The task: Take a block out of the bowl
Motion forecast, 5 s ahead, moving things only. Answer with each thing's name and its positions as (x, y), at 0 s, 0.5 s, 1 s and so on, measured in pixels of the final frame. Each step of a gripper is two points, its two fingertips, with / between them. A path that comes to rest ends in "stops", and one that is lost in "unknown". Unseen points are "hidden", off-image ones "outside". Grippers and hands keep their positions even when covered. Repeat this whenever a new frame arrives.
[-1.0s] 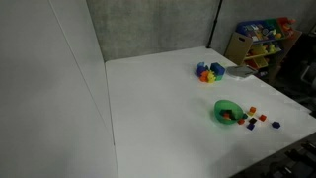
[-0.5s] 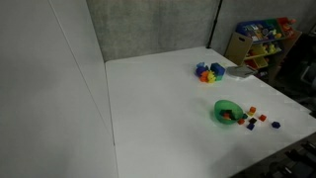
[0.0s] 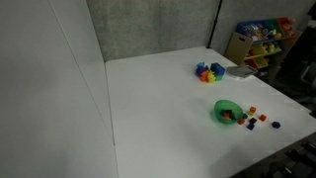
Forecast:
gripper: outside/(307, 40) (293, 41)/(273, 46) (264, 56)/(249, 61) (245, 75)/(233, 81) (243, 79)/(231, 86) (245, 83)/(233, 89) (239, 91)/(229, 97) (238, 102)/(228, 108) (239, 109)/(229, 115) (237, 114)/(228, 120) (236, 114)/(227, 120)

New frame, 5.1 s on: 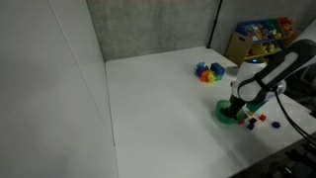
dark green block: (229, 113) (228, 113) (226, 107) (235, 103) (243, 99) (244, 100) (241, 104) stops
gripper: (234, 115)/(227, 120) (233, 116)/(227, 119) (231, 110)/(226, 113) (236, 100)/(230, 104) (251, 97)/(244, 100) (250, 101)/(243, 102) (245, 105)/(238, 107) (246, 101)/(236, 104) (245, 86)/(233, 90) (247, 81)/(235, 85) (270, 76)/(257, 80)

